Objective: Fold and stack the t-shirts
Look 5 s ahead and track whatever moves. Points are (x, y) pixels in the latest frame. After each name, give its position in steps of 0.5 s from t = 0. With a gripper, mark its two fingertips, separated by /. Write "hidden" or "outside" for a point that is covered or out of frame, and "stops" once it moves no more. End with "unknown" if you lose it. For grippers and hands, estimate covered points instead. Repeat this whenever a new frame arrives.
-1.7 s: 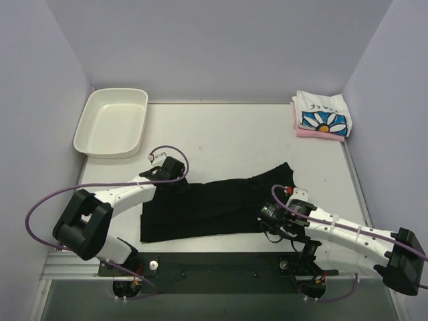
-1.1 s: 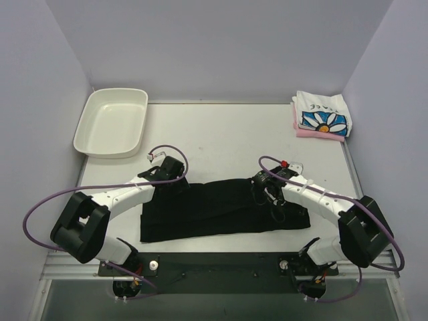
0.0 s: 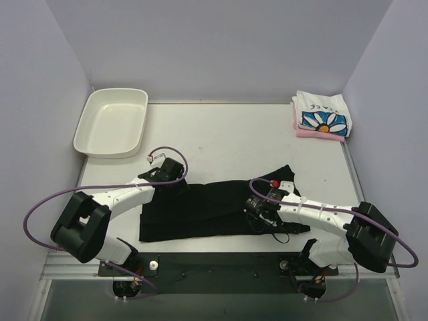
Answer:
black t-shirt: (223, 208) (223, 208) (223, 208) (223, 206) (224, 202) (224, 182) (224, 171) stops
left gripper: (187, 190)/(177, 195) (188, 189)/(176, 196) (191, 187)/(173, 195) (192, 186)/(170, 195) (191, 187)/(168, 196) (189, 166)/(164, 178) (190, 152)/(165, 165) (194, 156)/(170, 166) (193, 161)/(168, 172) stops
right gripper: (246, 214)/(252, 220) (251, 214)/(257, 221) (248, 199)/(261, 206) (242, 182)/(263, 190) (243, 177)/(266, 187) (244, 157)/(267, 168) (248, 150)/(270, 160) (253, 167)/(274, 175) (253, 177)/(273, 183) (259, 188)/(274, 193) (260, 177)/(274, 183)

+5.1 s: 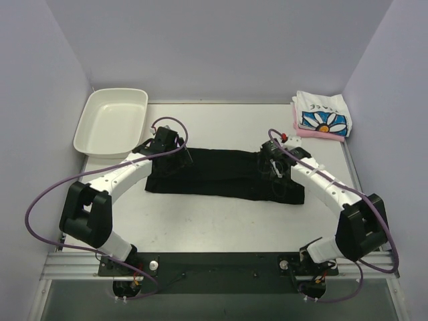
black t-shirt: (225, 174) (225, 174) (225, 174) (225, 174) (225, 174) (225, 174) (225, 174) (223, 162) (219, 157) stops
left gripper: (191, 163)/(166, 175) (191, 163)/(166, 175) (191, 164)/(166, 176) (191, 167)/(165, 179) (188, 165)/(163, 176) (183, 161)/(161, 173) (179, 158)/(158, 169) (176, 160)/(155, 171) (175, 163)/(153, 174) (180, 168)/(158, 178) (188, 175)/(169, 185)
right gripper: (260, 175)/(274, 181) (267, 171)/(276, 176) (266, 173)/(274, 180) (269, 181)/(277, 187) (265, 174)/(277, 182) (259, 163)/(275, 172) (254, 152)/(274, 163) (240, 127)/(261, 141) (241, 110)/(261, 125) (249, 109)/(269, 125) (259, 122)/(279, 137)

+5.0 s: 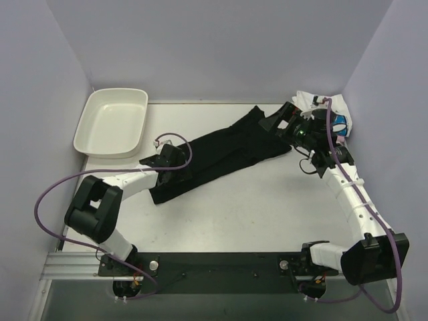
black t-shirt: (217, 155) (231, 163) (253, 179) (253, 179) (253, 179) (247, 176) (239, 171) (233, 167) stops
left gripper: (189, 176)/(171, 185) (224, 206)/(219, 211) (280, 226)/(276, 234) (257, 198)/(252, 215) (210, 175)/(202, 189) (195, 172)/(184, 182) (189, 171)/(175, 180) (190, 169)/(173, 179) (197, 186)/(186, 196) (205, 206)/(201, 217) (209, 219)/(209, 228)
right gripper: (260, 123)/(280, 138) (266, 132)/(286, 146) (271, 142)/(285, 154) (255, 142)/(274, 153) (241, 138)/(260, 151) (226, 138)/(246, 148) (213, 134)/(233, 143) (210, 133)/(230, 141) (230, 160)/(250, 168) (255, 192)/(272, 200) (268, 210)/(285, 219)

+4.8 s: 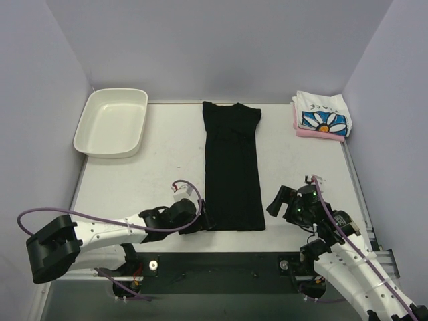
black t-shirt: (233, 167) (233, 167) (233, 167) (233, 167) (233, 167) (233, 167) (231, 172) (230, 176) (229, 166) (229, 160) (229, 157)
left gripper: (209, 217)/(209, 228) (209, 221)/(208, 228) (209, 224)/(208, 227) (210, 224)/(209, 227) (210, 224)/(209, 227) (208, 224)/(207, 227) (204, 230)/(202, 233) (207, 230)/(206, 233) (202, 212)/(201, 216) (204, 194)/(203, 197) (208, 175)/(207, 178)
right gripper: (268, 209)/(285, 218) (268, 211)/(284, 219) (267, 215)/(282, 223) (262, 223)/(276, 229) (260, 222)/(270, 228) (261, 224)/(264, 227) (261, 229)/(263, 232) (260, 229)/(262, 231) (259, 207)/(261, 211) (256, 186)/(259, 189) (255, 170)/(257, 173)

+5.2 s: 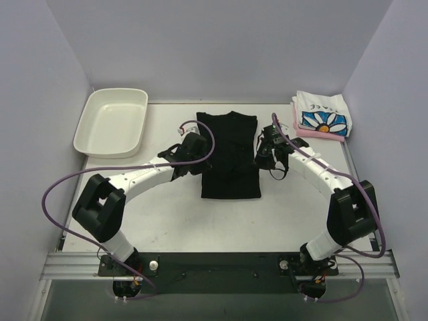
left gripper: (211, 166)/(209, 169) (208, 161)/(203, 165) (214, 153)/(198, 162) (218, 168)/(203, 177) (207, 184)/(203, 195) (210, 188)/(203, 198) (210, 190)/(203, 196) (206, 192)/(204, 196) (205, 193)/(203, 196) stops
right gripper: (254, 162)/(257, 165) (250, 155)/(257, 160) (242, 146)/(261, 156) (246, 168)/(263, 175) (253, 189)/(267, 195) (254, 195)/(268, 200) (254, 195)/(268, 200) (254, 194)/(267, 199) (252, 191)/(265, 196) (252, 187)/(262, 192) (256, 192)/(260, 195)

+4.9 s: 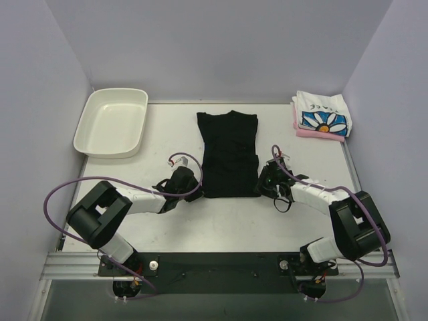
black t-shirt: (229, 155) (231, 157) (229, 176) (221, 184) (219, 169) (220, 166) (221, 164) (221, 160) stops
left gripper: (203, 193)/(202, 196) (202, 195)/(201, 198) (201, 218)/(199, 221) (197, 224)/(195, 227) (196, 189)/(194, 193) (194, 168)/(191, 172) (195, 153)/(192, 157) (197, 137)/(182, 148) (207, 133)/(187, 148) (214, 151)/(192, 166) (221, 156)/(198, 171)
right gripper: (255, 191)/(260, 194) (257, 194)/(260, 197) (258, 215)/(261, 218) (256, 218)/(258, 221) (249, 178)/(251, 182) (243, 152)/(245, 155) (242, 142)/(245, 146) (237, 133)/(251, 139) (229, 124)/(248, 133) (213, 130)/(235, 139) (203, 129)/(227, 139)

